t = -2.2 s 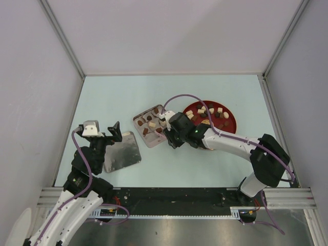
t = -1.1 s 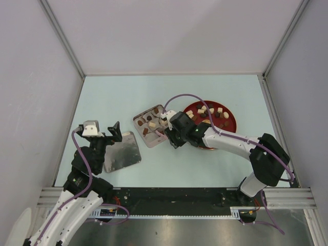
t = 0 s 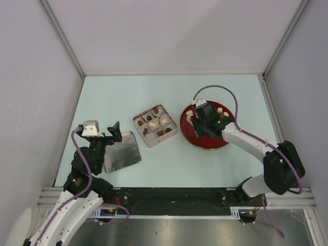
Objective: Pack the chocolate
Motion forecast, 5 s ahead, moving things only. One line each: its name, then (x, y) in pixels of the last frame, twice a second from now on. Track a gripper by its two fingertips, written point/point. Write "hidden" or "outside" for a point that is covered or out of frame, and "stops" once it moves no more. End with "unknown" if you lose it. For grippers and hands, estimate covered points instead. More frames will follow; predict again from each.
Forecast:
pink-tipped tongs: (197, 127) (202, 127) (204, 127) (203, 126) (202, 125) (201, 124) (179, 129) (166, 139) (160, 141) stops
brown square chocolate: hidden hidden hidden hidden hidden (195, 114) (172, 120) (158, 132) (152, 135) (150, 135) (150, 139)
robot's right gripper: (197, 131)/(203, 129) (202, 132)/(208, 129) (205, 133)/(211, 130) (204, 134)/(209, 131) (204, 132)/(208, 130) (203, 129)/(207, 126) (182, 136)/(186, 133) (169, 148)/(173, 145) (165, 151)/(168, 147) stops

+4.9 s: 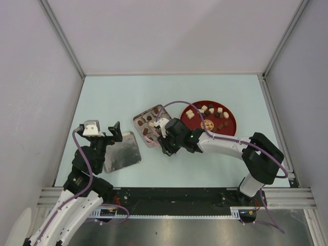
pink-tipped tongs: (159, 142) (171, 127) (232, 113) (250, 123) (250, 130) stops
robot's left gripper: (98, 122)/(118, 121) (98, 122)/(118, 121) (97, 122)/(117, 121) (96, 122)/(117, 121) (96, 122)/(116, 121) (98, 123)/(118, 122) (113, 130)/(131, 127) (126, 141)/(136, 138) (133, 144)/(140, 142) (134, 147)/(139, 145) (137, 146)/(137, 146)
robot's right gripper: (163, 152)/(168, 147) (171, 132)/(175, 129) (228, 115)/(233, 115) (246, 129)/(251, 131) (242, 134)/(251, 140) (235, 118)/(251, 125) (210, 114)/(225, 116) (204, 118)/(221, 116) (205, 121)/(222, 119) stops

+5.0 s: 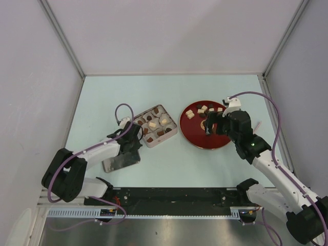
pink tin lid with rabbit picture: (120, 153) (117, 152) (116, 142) (119, 127) (120, 117) (126, 111) (130, 105) (133, 104) (139, 103) (142, 104) (144, 101)
robot's left gripper: (137, 146)/(137, 146) (134, 146)/(134, 146) (130, 133)/(130, 133) (122, 121)/(122, 121) (117, 110)/(117, 110) (125, 105)/(125, 105) (126, 101)/(126, 100) (119, 109)/(126, 98) (129, 110)/(135, 100) (137, 105)/(139, 102) (140, 104)/(140, 103)
robot's right gripper: (204, 122)/(221, 120) (198, 124)/(214, 120) (170, 135)/(183, 124) (149, 139)/(161, 125) (131, 141)/(143, 125) (125, 130)/(137, 118) (135, 118)/(137, 116) (145, 112)/(146, 111) (150, 108)/(150, 107) (151, 109)/(152, 108) (149, 119)/(157, 111)

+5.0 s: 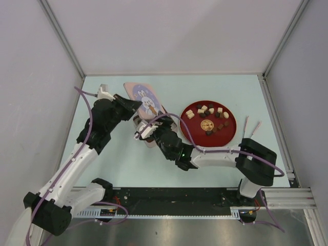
pink tin lid with rabbit picture: (145, 101) (152, 95) (159, 97) (160, 109) (159, 116) (158, 118) (157, 119) (155, 121) stops
robot's left gripper: (140, 103)/(141, 102) (148, 97)/(149, 96) (154, 98)/(155, 97) (154, 110)/(155, 109) (153, 117)/(154, 116) (151, 121)/(152, 120) (147, 124)/(149, 120) (141, 129)/(145, 125) (135, 134)/(143, 126) (139, 140)/(148, 131) (144, 139)/(151, 133)
robot's right gripper: (149, 122)/(159, 111) (170, 133)/(181, 118) (186, 118)/(199, 111) (175, 110)/(186, 110) (170, 110)/(180, 112) (166, 114)/(176, 116) (164, 115)/(173, 117) (162, 119)/(171, 119) (161, 123)/(171, 121) stops

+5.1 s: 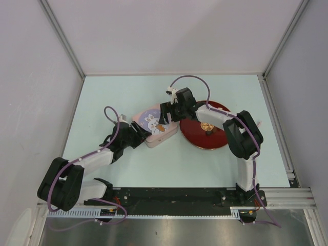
robot's left gripper: (145, 139)/(151, 133) (146, 140)/(150, 137) (145, 142)/(149, 137) (135, 132)/(142, 123) (133, 129)/(138, 122) (136, 125)/(137, 122) (130, 126)/(134, 120) (140, 116)/(148, 112) (140, 123)/(150, 120) (141, 115)/(150, 113) (151, 107)/(153, 106)
robot's right gripper: (159, 123)/(171, 119) (160, 124)/(172, 120) (160, 125)/(173, 121) (161, 124)/(174, 121) (161, 124)/(174, 121) (161, 125)/(173, 122) (162, 127)/(174, 124) (169, 127)/(179, 126) (172, 127)/(174, 127) (171, 132)/(177, 131) (178, 130)/(189, 128)

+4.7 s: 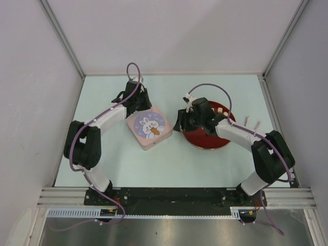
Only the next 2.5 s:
robot's left gripper: (147, 106)/(152, 105) (154, 108)/(156, 108) (155, 108)/(156, 108) (150, 106)/(156, 106) (113, 88)/(133, 86) (71, 109)/(93, 102)
robot's right gripper: (174, 129)/(181, 127) (184, 129)/(197, 127) (194, 127)/(207, 126) (212, 116)/(227, 117) (248, 103)/(268, 109) (264, 91)/(288, 99)

